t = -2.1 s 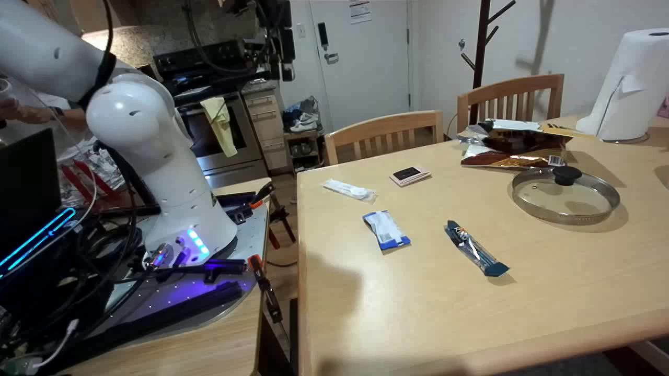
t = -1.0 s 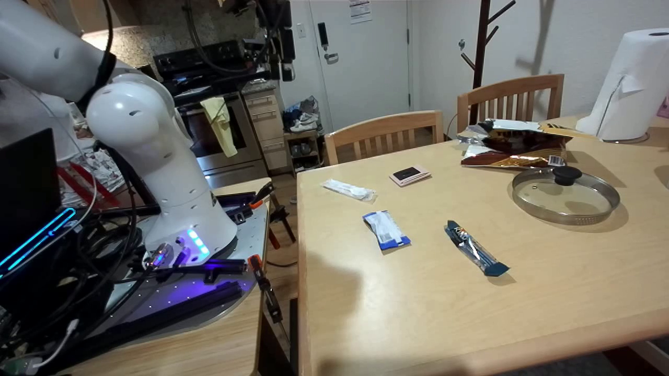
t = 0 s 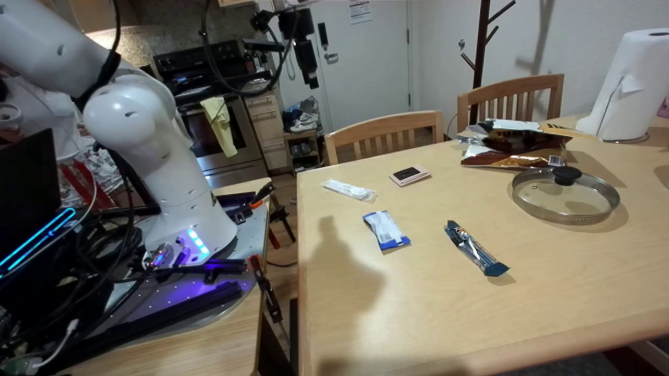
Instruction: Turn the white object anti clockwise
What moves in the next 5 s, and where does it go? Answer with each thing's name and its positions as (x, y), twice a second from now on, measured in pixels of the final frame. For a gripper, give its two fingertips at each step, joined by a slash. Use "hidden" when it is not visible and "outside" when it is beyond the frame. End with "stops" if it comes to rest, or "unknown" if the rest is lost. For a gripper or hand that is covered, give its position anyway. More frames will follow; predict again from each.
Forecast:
gripper: (314, 88)/(309, 84) (328, 98)/(333, 89) (344, 104)/(356, 92) (343, 109)/(356, 98) (334, 120)/(349, 112) (327, 139)/(343, 130) (321, 147)/(338, 137) (322, 147)/(338, 138) (328, 150)/(345, 142) (333, 171)/(350, 164) (339, 178)/(354, 171)

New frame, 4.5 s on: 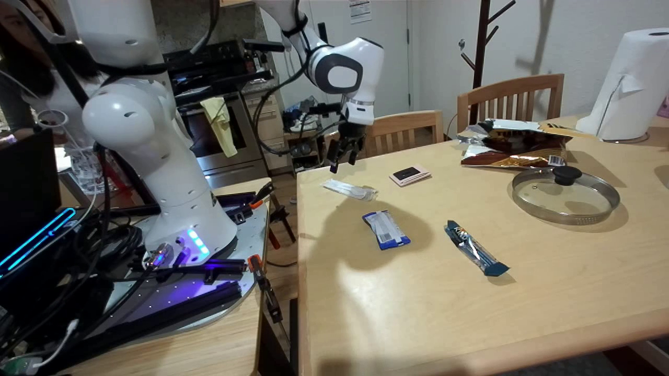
white plastic-wrapped packet: (349, 190) (349, 190) (349, 190) (349, 190) (349, 190) (350, 189) (349, 187) (351, 188) (354, 179) (357, 164) (360, 153)
gripper: (334, 172)/(350, 165) (339, 179)/(355, 171) (339, 186)/(354, 177) (338, 186)/(354, 178) (333, 190)/(351, 181) (334, 190)/(350, 182) (338, 189)/(345, 185) (340, 189)/(341, 188) (345, 184)/(345, 184) (345, 173)/(345, 173) (344, 163)/(344, 163)

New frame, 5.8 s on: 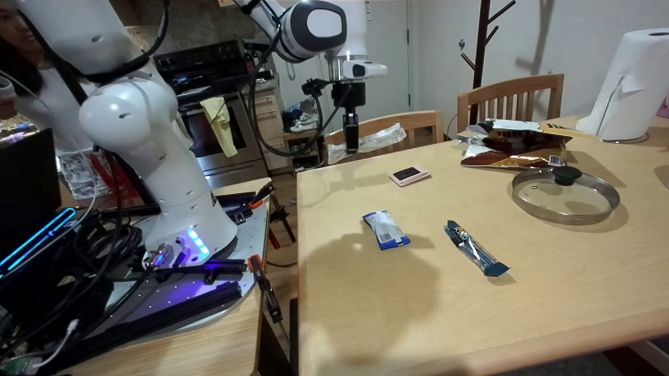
white plastic-wrapped packet: (365, 143) (364, 142) (363, 147) (368, 152) (371, 163) (376, 165) (378, 171) (380, 178) (380, 183) stops
gripper: (352, 159)/(352, 159) (350, 159)/(350, 159) (350, 164)/(350, 164) (355, 167)/(355, 167) (359, 178)/(359, 178) (367, 180)/(367, 180) (369, 186)/(369, 186) (367, 190)/(367, 190) (367, 194)/(367, 194) (369, 195)/(366, 191) (371, 195)/(364, 186)

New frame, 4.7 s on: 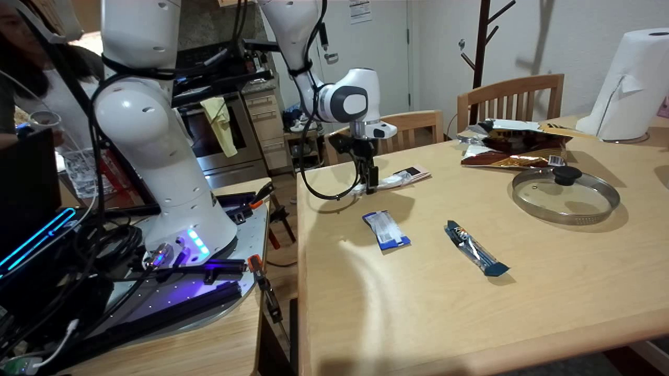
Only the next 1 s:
gripper: (370, 195)/(365, 189) (372, 194)/(364, 184) (374, 175)/(367, 166)

